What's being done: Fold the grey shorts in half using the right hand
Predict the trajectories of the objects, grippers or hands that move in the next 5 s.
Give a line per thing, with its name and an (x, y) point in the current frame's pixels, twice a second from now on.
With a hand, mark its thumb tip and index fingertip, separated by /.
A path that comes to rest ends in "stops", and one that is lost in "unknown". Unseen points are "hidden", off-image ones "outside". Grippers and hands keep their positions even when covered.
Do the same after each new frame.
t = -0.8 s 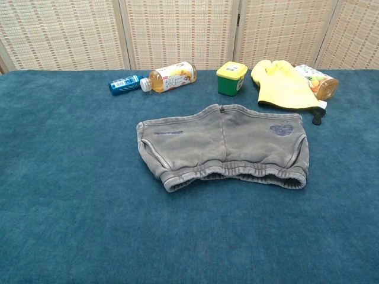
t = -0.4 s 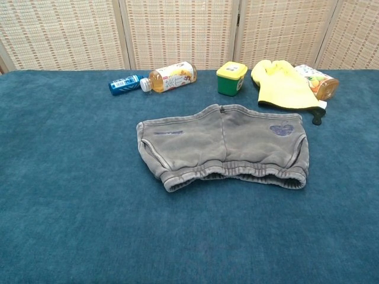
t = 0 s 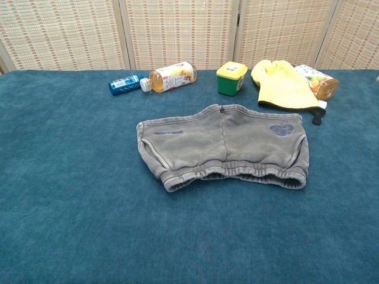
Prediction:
grey shorts: (224, 146) (224, 146) (224, 146) (224, 145) (243, 147) (245, 148) (228, 147) (216, 146) (211, 146) (208, 145) (207, 145)
right robot hand: outside outside (314, 157)/(293, 130) (311, 154)/(291, 137) (334, 147)/(312, 134) (311, 125)/(290, 114) (252, 117)/(231, 106) (211, 128)/(189, 117) (192, 146)/(169, 137) (183, 157)/(129, 119) (207, 132)/(152, 73)

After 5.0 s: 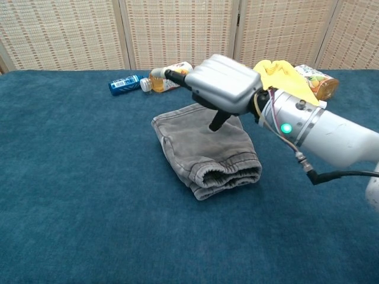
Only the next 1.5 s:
right robot hand: (207, 132)/(152, 73) (308, 95)/(275, 33) outside outside

